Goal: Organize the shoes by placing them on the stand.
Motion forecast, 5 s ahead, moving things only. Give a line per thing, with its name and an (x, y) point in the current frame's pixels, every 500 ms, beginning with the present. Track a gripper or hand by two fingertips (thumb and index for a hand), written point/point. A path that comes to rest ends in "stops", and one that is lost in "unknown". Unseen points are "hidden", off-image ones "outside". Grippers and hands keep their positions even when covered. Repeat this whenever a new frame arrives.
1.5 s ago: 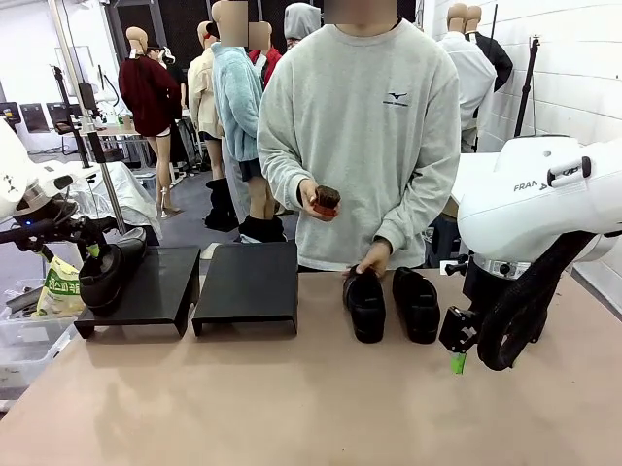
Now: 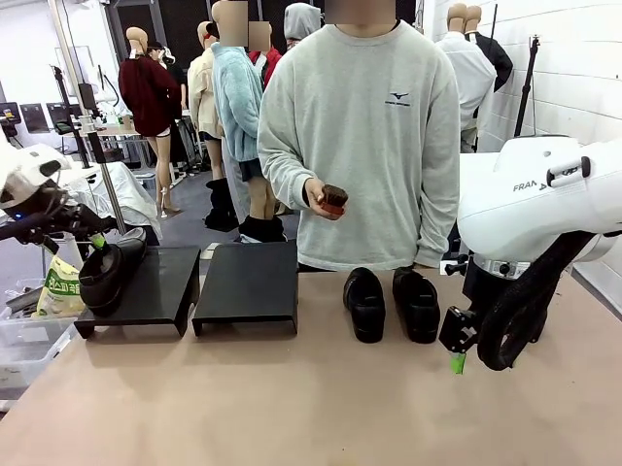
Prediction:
black leather shoe: (416, 305) (416, 305) (416, 305) (416, 305) (416, 305) (417, 299) (418, 293) (385, 224) (357, 171) (350, 167) (347, 172)
red-brown shoe brush: (333, 200) (332, 201) (330, 202) (328, 204) (328, 204) (329, 203) (327, 202) (312, 200) (303, 201) (301, 203) (298, 203)
hand on the left: (320, 199)/(342, 212) (318, 200)/(341, 212) (316, 201)/(339, 213) (315, 203)/(338, 214) (316, 203)/(338, 214) (316, 202)/(339, 213) (314, 200)/(337, 211) (299, 200)/(322, 210) (290, 201)/(314, 210) (288, 202)/(312, 211) (284, 202)/(308, 212)
hand on the right: (409, 269)/(413, 279) (403, 263)/(405, 274) (397, 257)/(397, 269) (395, 254)/(391, 265) (405, 263)/(394, 270) (410, 259)/(393, 267) (419, 256)/(391, 261) (403, 214)/(375, 219) (378, 175)/(351, 183) (370, 169)/(341, 179) (368, 172)/(339, 183)
robot's left gripper: (99, 245)/(57, 251) (93, 296)/(46, 308) (143, 323)/(96, 338) (159, 334)/(112, 354) stops
robot's right gripper: (507, 366)/(457, 370) (506, 366)/(457, 370) (506, 366)/(457, 370) (506, 366)/(457, 370) (506, 366)/(457, 370) (511, 362)/(461, 366) (546, 345)/(494, 345) (550, 345)/(498, 345) (536, 308)/(495, 314) (498, 292)/(464, 295) (495, 280)/(459, 281)

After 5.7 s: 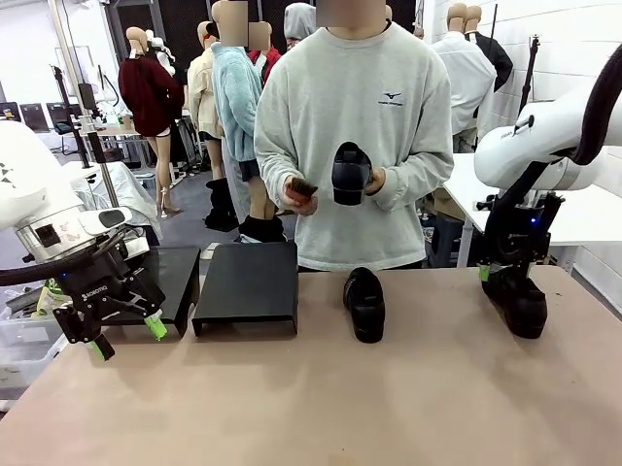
black leather shoe: (515, 301) (515, 301) (515, 301) (515, 301) (515, 301) (521, 291) (525, 289) (524, 288) (527, 310) (473, 333) (427, 352)
black leather shoe: (351, 174) (357, 179) (363, 183) (361, 188) (360, 192) (355, 189) (357, 187) (354, 179) (356, 175) (367, 178) hidden
red-brown shoe brush: (301, 190) (329, 170) (357, 149) (355, 155) (353, 160) (347, 146) (350, 144) (334, 129) (323, 159) (348, 156) hidden
hand on the left: (289, 186)/(311, 202) (319, 171)/(339, 173) (350, 155)/(367, 145) (346, 159)/(365, 149) (342, 163)/(363, 153) (332, 149)/(358, 136) (337, 148)/(358, 137) (323, 128)/(339, 132) (311, 153)/(321, 160) (338, 150)/(353, 149) outside
hand on the right: (371, 174)/(344, 185) (378, 176)/(344, 183) (384, 178)/(343, 181) (381, 179)/(341, 185) (379, 180)/(339, 190) (376, 177)/(342, 188) (377, 175)/(342, 186) (374, 172)/(343, 183) (376, 170)/(346, 180) (389, 172)/(355, 182) outside
robot's right gripper: (522, 277)/(484, 280) (516, 292)/(479, 294) (515, 296)/(480, 298) (509, 301)/(494, 302) (504, 305)/(502, 305) (509, 288)/(507, 288) (511, 292)/(509, 292) (510, 291)/(508, 291) (505, 310)/(502, 311) (452, 329)/(449, 329) (425, 344)/(422, 345)

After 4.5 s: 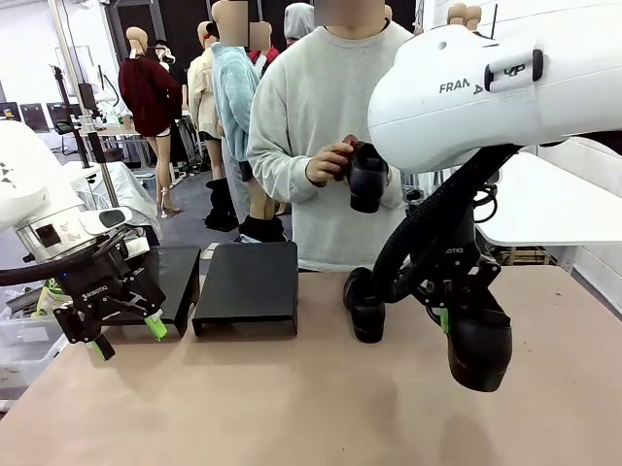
black leather shoe: (473, 333) (427, 352) (366, 364) (332, 378) (321, 391) stops
black leather shoe: (367, 178) hidden (366, 178) (361, 176) (355, 173) (354, 177) (353, 179) (351, 177) hidden (355, 177) (356, 178)
red-brown shoe brush: (348, 156) hidden (348, 150) (338, 157) (323, 165) (318, 166) (323, 160) (355, 131) hidden (375, 136) (374, 138)
hand on the left: (338, 150)/(353, 149) outside (335, 149)/(350, 144) (326, 149)/(337, 149) (313, 151)/(319, 159) (306, 156)/(318, 167) (309, 154)/(327, 163) (346, 125)/(370, 121) (362, 127)/(383, 121) (363, 127)/(381, 123) (363, 129)/(383, 128)
hand on the right: (389, 172)/(355, 182) outside outside outside outside outside outside outside outside (376, 169)/(344, 180) (377, 170)/(345, 181)
robot's left gripper: (160, 337)/(112, 356) (160, 338)/(112, 356) (160, 338)/(112, 356) (160, 338)/(112, 356) (160, 338)/(112, 356) (160, 338)/(112, 356) (160, 338)/(112, 356) (160, 338)/(112, 356) (160, 337)/(112, 356) (159, 337)/(112, 356) (176, 345)/(127, 363)
robot's right gripper: (452, 329)/(449, 329) (425, 344)/(422, 345) (338, 373)/(335, 373) (313, 379)/(311, 380) (305, 402)/(301, 403) (311, 394)/(282, 401) (319, 380)/(265, 389) (330, 380)/(275, 387) (359, 348)/(299, 353) (505, 352)/(438, 351) (541, 367)/(475, 369)

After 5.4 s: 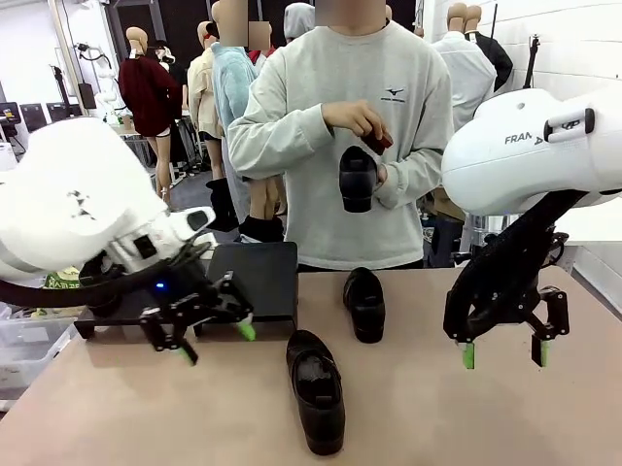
black leather shoe: (317, 392) (317, 392) (317, 392) (317, 392) (317, 392) (317, 392) (319, 392) (307, 383) (212, 282) (197, 272) (184, 255)
black leather shoe: (358, 179) (359, 180) (370, 186) (366, 184) (366, 176) (366, 169) (362, 169) (367, 168) stops
red-brown shoe brush: (373, 139) (373, 153) (365, 137) (359, 132) (349, 173) (339, 215) (333, 132) (337, 234) (333, 190) (339, 215) (349, 231)
hand on the left: (363, 130)/(384, 133) (361, 141)/(383, 144) (356, 132)/(375, 137) (346, 121)/(366, 129) (339, 161)/(352, 172) (331, 201)/(338, 216) (325, 117)/(333, 130) (330, 221)/(338, 237) (324, 181)/(328, 190) (328, 205)/(336, 218) (338, 225)/(350, 238)
robot's left gripper: (249, 339)/(197, 360) (284, 386)/(229, 401) (310, 394)/(254, 405) (320, 387)/(267, 401) (314, 389)/(264, 403) (313, 403)/(286, 410) (308, 412)/(304, 413) (293, 402)/(291, 403) (193, 299)/(191, 300) (168, 287)/(166, 288) (168, 271)/(166, 271)

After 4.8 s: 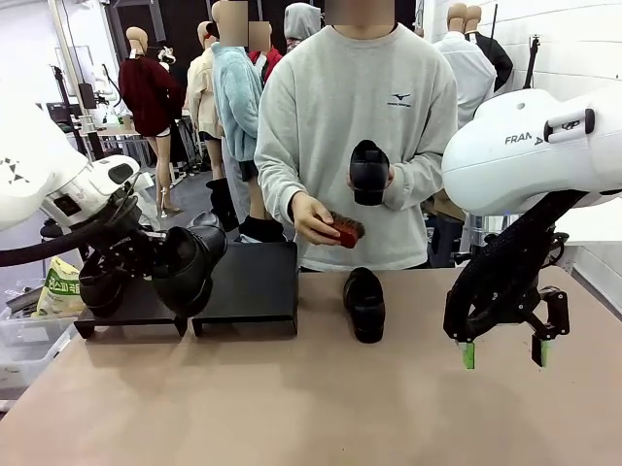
black leather shoe: (189, 265) (178, 241) (157, 251) (156, 262) (159, 268) stops
black leather shoe: (369, 173) (370, 170) (370, 173) (368, 173) (368, 172) (366, 169) (366, 171) (369, 174) (386, 205) (409, 265) (410, 286)
red-brown shoe brush: (342, 230) (361, 232) (374, 214) (365, 214) (336, 226) (334, 208) (377, 226) (347, 202) (312, 213) (322, 232) hidden
hand on the left: (330, 219)/(340, 234) (349, 234)/(363, 244) (361, 216)/(379, 227) (353, 216)/(368, 227) (323, 225)/(339, 237) (322, 210)/(340, 219) (368, 228)/(378, 241) (339, 205)/(350, 217) (301, 210)/(316, 228) (307, 237)/(316, 248) (279, 257)/(272, 269)
hand on the right: (391, 172)/(349, 180) (392, 172)/(350, 178) (391, 172)/(351, 180) (390, 172)/(351, 180) (390, 173)/(352, 180) (389, 172)/(351, 179) (390, 171)/(351, 180) (390, 169)/(354, 181) (394, 175)/(365, 200) (400, 229)/(384, 242) (403, 251)/(390, 258)
robot's left gripper: (170, 283)/(168, 284) (158, 263)/(156, 263) (135, 265)/(134, 266) (138, 285)/(137, 285) (142, 283)/(140, 283) (145, 286)/(137, 287) (154, 273)/(126, 275) (158, 269)/(118, 272) (158, 269)/(118, 272) (158, 269)/(118, 272) (155, 245)/(114, 249)

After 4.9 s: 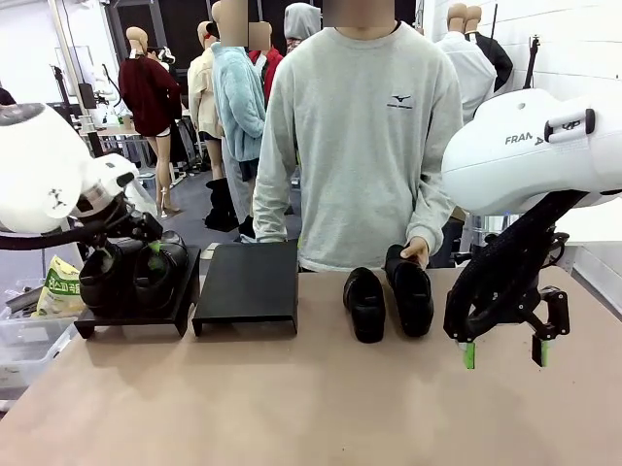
black leather shoe: (410, 290) (408, 268) (408, 257) (414, 289) (414, 299) (415, 303) stops
hand on the right: (402, 254)/(392, 261) (406, 235)/(386, 247) (408, 227)/(383, 241) (407, 254)/(390, 265) (408, 265)/(389, 275) (406, 263)/(394, 272) (416, 263)/(412, 270) (431, 269)/(428, 277) outside (413, 269)/(413, 277) (403, 267)/(402, 277)
robot's left gripper: (156, 250)/(115, 253) (178, 299)/(143, 299) (200, 361)/(166, 354) (211, 353)/(177, 346) (210, 358)/(176, 351) stops
robot's right gripper: (537, 364)/(471, 366) (537, 364)/(471, 365) (537, 364)/(471, 366) (537, 364)/(471, 366) (537, 364)/(471, 366) (537, 364)/(471, 366) (524, 351)/(461, 353) (499, 324)/(441, 326) (422, 272)/(374, 275) (365, 273)/(323, 278) (364, 288)/(324, 295)

